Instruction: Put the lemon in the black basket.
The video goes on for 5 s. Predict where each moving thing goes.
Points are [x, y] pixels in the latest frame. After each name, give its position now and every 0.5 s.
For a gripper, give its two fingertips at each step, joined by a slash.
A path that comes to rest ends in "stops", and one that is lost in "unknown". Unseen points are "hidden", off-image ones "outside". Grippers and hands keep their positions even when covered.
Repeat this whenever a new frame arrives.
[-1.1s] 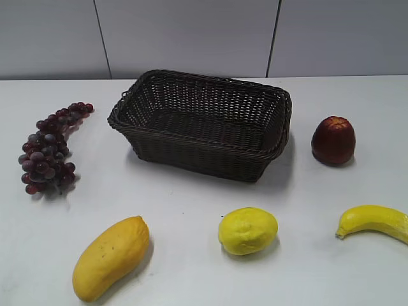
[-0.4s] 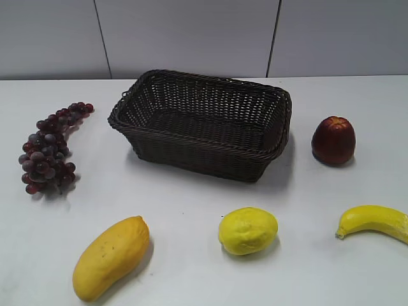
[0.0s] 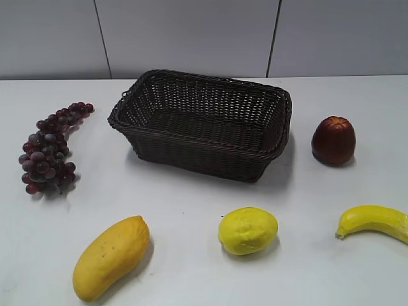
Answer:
yellow lemon: [248, 231] [248, 231] [248, 231] [248, 231] [243, 225] [240, 223] [231, 198] [229, 100] [222, 86] [206, 113] [199, 123]
robot's right gripper: outside outside [361, 125]/[400, 98] [271, 233]/[276, 184] [254, 239]/[251, 194] [248, 245]/[246, 204] [239, 231]/[243, 189] [219, 117]/[243, 82] [219, 95]/[247, 81] [211, 113]/[241, 99] [252, 73]/[287, 55]

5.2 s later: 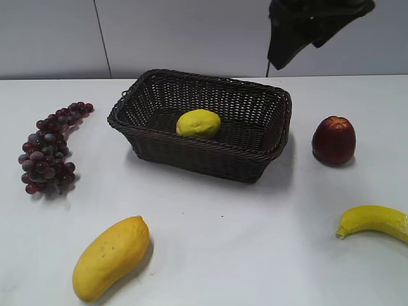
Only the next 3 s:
robot's right gripper: [278, 61]/[316, 43] outside outside stops

